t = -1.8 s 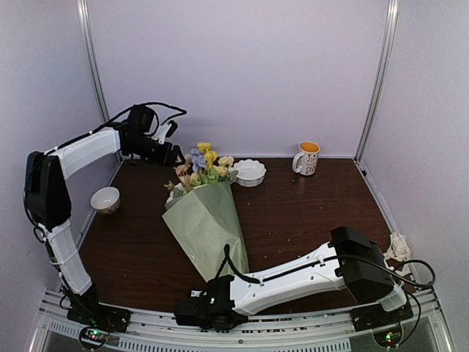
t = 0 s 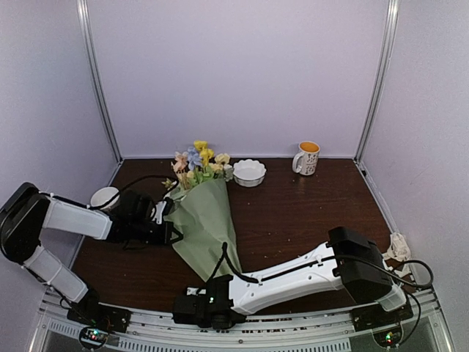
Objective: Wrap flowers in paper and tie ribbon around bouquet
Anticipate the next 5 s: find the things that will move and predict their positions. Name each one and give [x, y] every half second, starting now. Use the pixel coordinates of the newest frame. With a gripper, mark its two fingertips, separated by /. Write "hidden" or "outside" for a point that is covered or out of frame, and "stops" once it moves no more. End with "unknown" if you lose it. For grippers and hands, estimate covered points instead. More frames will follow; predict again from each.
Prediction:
white printed ribbon: [390, 257] [390, 257] [390, 257] [390, 257] [390, 257] [389, 256] [384, 250] [375, 243] [374, 242] [371, 239] [368, 235]
robot's right gripper: [229, 292]/[229, 292] [227, 308]/[228, 294] [224, 239]/[243, 230] [296, 223]/[316, 226] [370, 245]/[384, 260] [380, 244]/[387, 252] [368, 236]/[369, 237] [326, 222]/[326, 222] [298, 214]/[305, 216] [339, 231]/[351, 244] [339, 231]/[339, 231]

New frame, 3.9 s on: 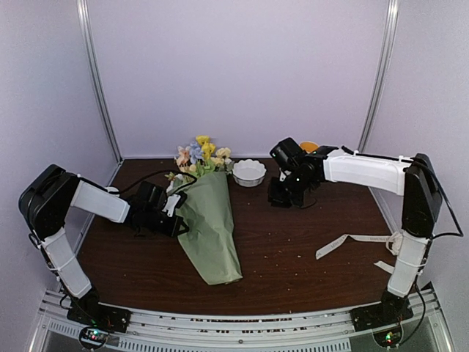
white printed ribbon: [375, 243] [372, 240] [369, 236] [358, 234] [338, 247] [313, 267] stops
robot's left gripper: [188, 231]/[188, 231] [188, 231]/[188, 231] [188, 231]/[188, 231] [188, 231]/[188, 231] [188, 231]/[188, 231] [189, 230]/[189, 230] [189, 230]/[189, 230] [190, 230]/[190, 230] [191, 230]/[191, 230] [181, 233]/[189, 237] [209, 250]/[213, 260]
robot's right gripper: [275, 204]/[276, 204] [337, 233]/[350, 246] [341, 233]/[343, 234] [268, 201]/[268, 201] [232, 277]/[238, 271] [220, 234]/[246, 224] [213, 240]/[239, 234] [207, 238]/[229, 236] [214, 238]/[221, 238] [217, 238]/[218, 238] [219, 237]/[220, 238]

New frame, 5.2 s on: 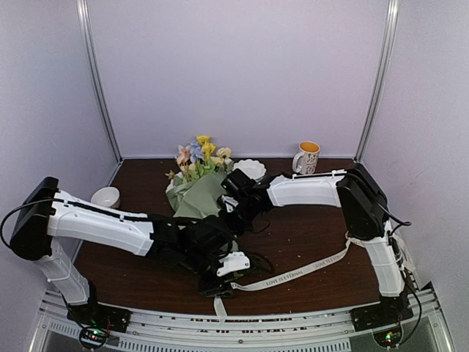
flower bouquet in green paper: [205, 207] [205, 206] [207, 207] [211, 208] [213, 211] [211, 212] stops
white printed ribbon: [311, 268] [307, 264] [300, 260] [287, 253] [263, 244] [234, 246] [247, 247] [256, 248] stops
robot's left gripper: [232, 279]/[233, 296] [227, 285]/[227, 295] [204, 282]/[204, 282] [170, 245]/[170, 245] [127, 206]/[127, 206] [95, 157]/[95, 157] [178, 174]/[178, 174] [209, 225]/[209, 225] [208, 229]/[208, 229] stops
robot's right gripper: [220, 237]/[221, 237] [222, 237]/[223, 237] [225, 229]/[226, 229] [233, 234]/[235, 234] [232, 239]/[233, 239] [229, 243]/[230, 243] [227, 243]/[228, 243] [224, 244]/[230, 244] [243, 230]/[256, 228] [248, 248]/[258, 242] [250, 247]/[252, 246]

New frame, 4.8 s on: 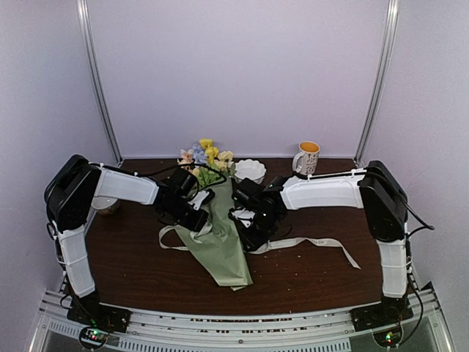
white printed ribbon: [256, 248] [256, 245] [256, 233] [242, 230] [238, 245] [238, 246] [239, 246] [239, 246] [240, 246] [242, 245] [240, 237]
robot's right gripper: [246, 250]/[254, 244] [259, 237]/[259, 237] [270, 200]/[270, 200] [262, 192]/[262, 192] [275, 265]/[284, 260] [257, 241]/[263, 237] [250, 258]/[255, 255] [251, 264]/[256, 261] [251, 275]/[258, 268] [264, 260]/[264, 260] [273, 224]/[273, 224]

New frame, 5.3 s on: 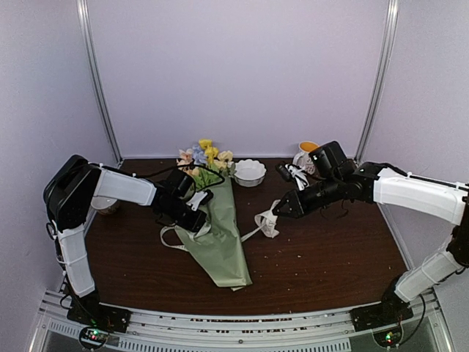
white printed ribbon: [238, 232] [248, 239] [247, 239] [247, 239] [245, 238] [239, 230] [236, 222] [243, 224] [257, 241] stops
robot's right gripper: [273, 212]/[274, 212] [282, 219]/[289, 217] [269, 240]/[281, 235] [270, 250]/[278, 246] [270, 238]/[270, 238] [251, 217]/[251, 217] [251, 158]/[251, 158] [297, 189]/[297, 189] [346, 228]/[355, 232] [274, 231]/[284, 224] [281, 244]/[288, 237]

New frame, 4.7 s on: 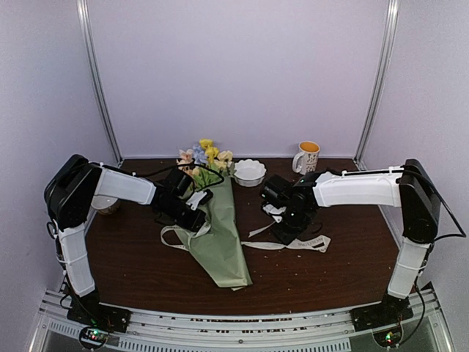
flower bouquet in green paper: [212, 216] [212, 216] [212, 216] [212, 216] [211, 216] [205, 214] [203, 212] [203, 212] [203, 212] [206, 213] [208, 213]
white printed ribbon: [258, 242] [258, 242] [258, 242] [258, 233] [268, 239] [235, 229] [214, 230] [210, 234] [208, 233] [210, 230] [212, 231]
robot's left gripper: [206, 230]/[206, 230] [206, 230]/[206, 230] [206, 230]/[206, 230] [206, 230]/[206, 230] [206, 230]/[206, 230] [195, 225]/[195, 225] [195, 219]/[195, 219] [188, 207]/[188, 207] [195, 185]/[195, 185] [196, 195]/[196, 195] [198, 201]/[198, 201]
robot's right gripper: [280, 241]/[288, 235] [280, 245]/[288, 238] [285, 242]/[285, 242] [278, 213]/[278, 213] [324, 161]/[324, 161] [240, 137]/[240, 137] [190, 203]/[190, 203] [198, 203]/[198, 203] [189, 209]/[190, 209] [195, 198]/[199, 201] [197, 195]/[203, 199]

